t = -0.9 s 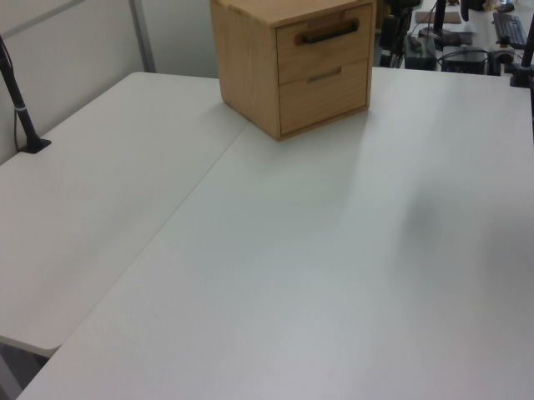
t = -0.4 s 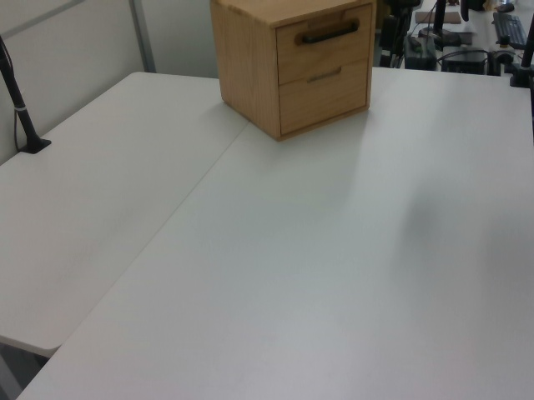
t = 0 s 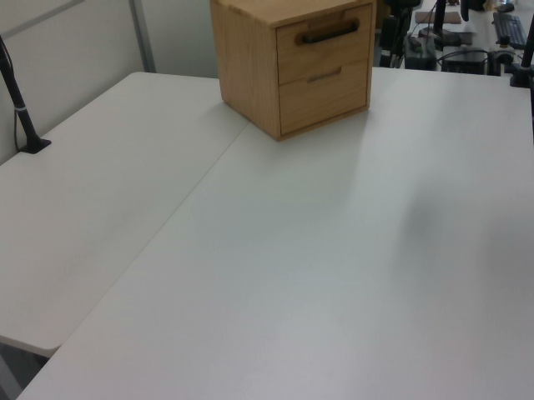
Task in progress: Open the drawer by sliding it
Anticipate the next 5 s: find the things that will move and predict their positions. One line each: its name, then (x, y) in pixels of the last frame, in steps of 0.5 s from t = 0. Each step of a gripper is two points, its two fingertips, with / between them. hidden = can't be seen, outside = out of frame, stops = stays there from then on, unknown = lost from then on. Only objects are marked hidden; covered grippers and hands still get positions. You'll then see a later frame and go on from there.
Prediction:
gripper: (395, 55)/(385, 67) (397, 56)/(386, 68) (408, 50)/(398, 66) (422, 40)/(417, 58) (418, 36)/(394, 45) (391, 30)/(355, 18) (352, 38)/(331, 20) (345, 35)/(332, 22) (347, 39)/(334, 27) (343, 42)/(334, 33) (340, 39)/(336, 34)

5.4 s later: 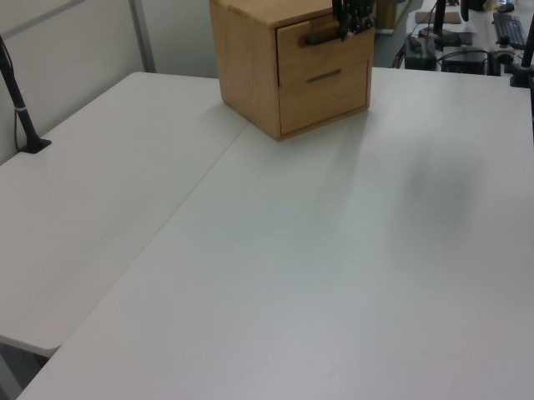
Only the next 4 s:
wooden drawer with black handle: (306, 38) (313, 41) (320, 47) (323, 50) stops
small wooden cabinet: (291, 59) (291, 59) (288, 61) (286, 62) (280, 64) (276, 65) stops
gripper: (343, 40)/(338, 36) (353, 44)/(347, 40) (363, 52)/(357, 49) (367, 56)/(361, 54) (369, 59)/(362, 57) (369, 64)/(349, 61) (378, 61)/(341, 56) (384, 53)/(346, 52) (406, 35)/(376, 45)

